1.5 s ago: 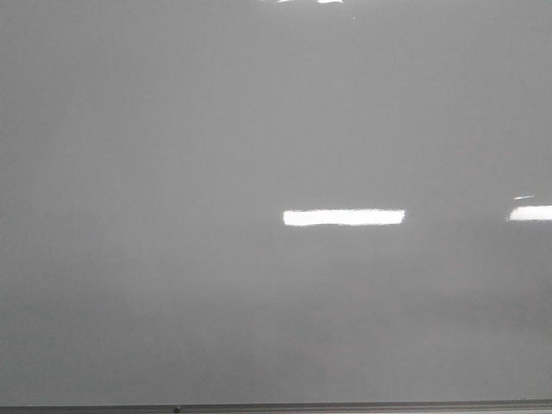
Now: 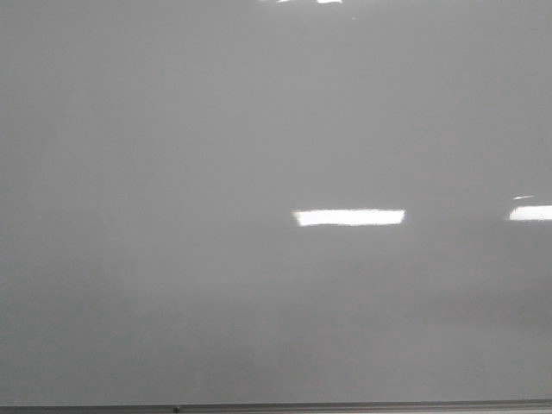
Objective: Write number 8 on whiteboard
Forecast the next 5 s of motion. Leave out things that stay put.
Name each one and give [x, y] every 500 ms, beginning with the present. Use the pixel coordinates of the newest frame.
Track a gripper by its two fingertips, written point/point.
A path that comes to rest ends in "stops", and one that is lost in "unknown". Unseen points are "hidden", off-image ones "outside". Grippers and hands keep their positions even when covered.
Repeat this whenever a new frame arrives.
whiteboard marker with red attachment: hidden hidden hidden hidden hidden hidden hidden [2, 60] [96, 86] [217, 120] [231, 104]
robot's left gripper: outside outside outside outside outside outside outside outside [128, 134]/[129, 140] [199, 161]/[196, 173] [217, 140]/[215, 152]
robot's right gripper: outside outside outside outside outside outside outside outside outside [348, 123]/[367, 95] [248, 118]/[283, 94]

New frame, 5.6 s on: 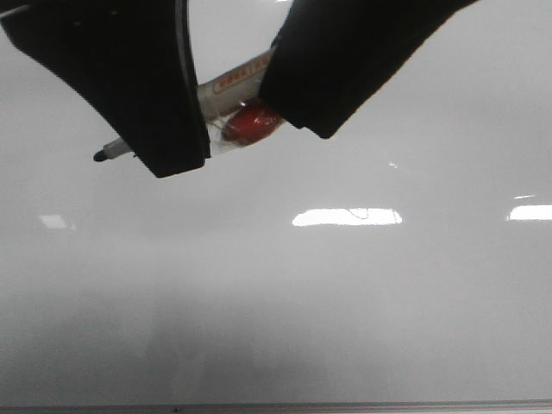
whiteboard marker with red attachment: [231, 91] [279, 110] [282, 118] [269, 91] [246, 86] [254, 128] [275, 176] [221, 183] [243, 145] [258, 107] [171, 114]
robot's left gripper: [222, 109]/[223, 131] [68, 75]/[76, 93] outside outside outside outside outside outside outside outside outside
robot's right gripper: [257, 104]/[271, 95] [310, 126]/[322, 117] [299, 138]/[318, 135] [263, 108]/[283, 106] [259, 97]/[276, 97] [245, 151]/[262, 149] [308, 206]/[324, 204] [231, 235]/[249, 230] [261, 183]/[278, 182] [265, 113]/[281, 113] [218, 81]/[232, 73]

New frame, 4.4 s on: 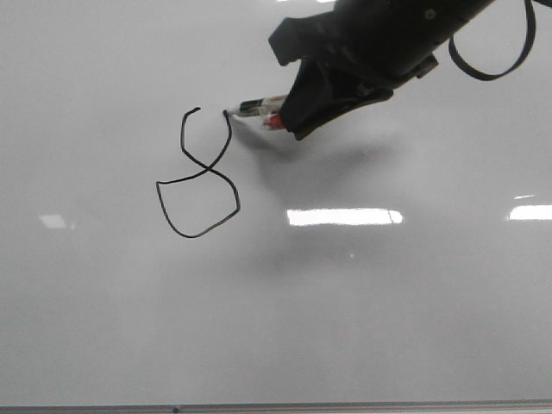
whiteboard marker with red attachment: [277, 105] [190, 112] [103, 119] [38, 123] [7, 123] hidden [3, 122] hidden hidden hidden hidden
robot's left gripper: outside outside outside [21, 109]/[3, 158] [14, 131]/[7, 150] [20, 129]/[15, 144] [31, 189]/[40, 191] outside outside outside outside
robot's right gripper: [283, 118]/[299, 118] [216, 98]/[232, 93] [150, 125]/[155, 103] [39, 153]/[50, 124] [22, 150]/[35, 122] outside/[35, 83] outside outside outside stops

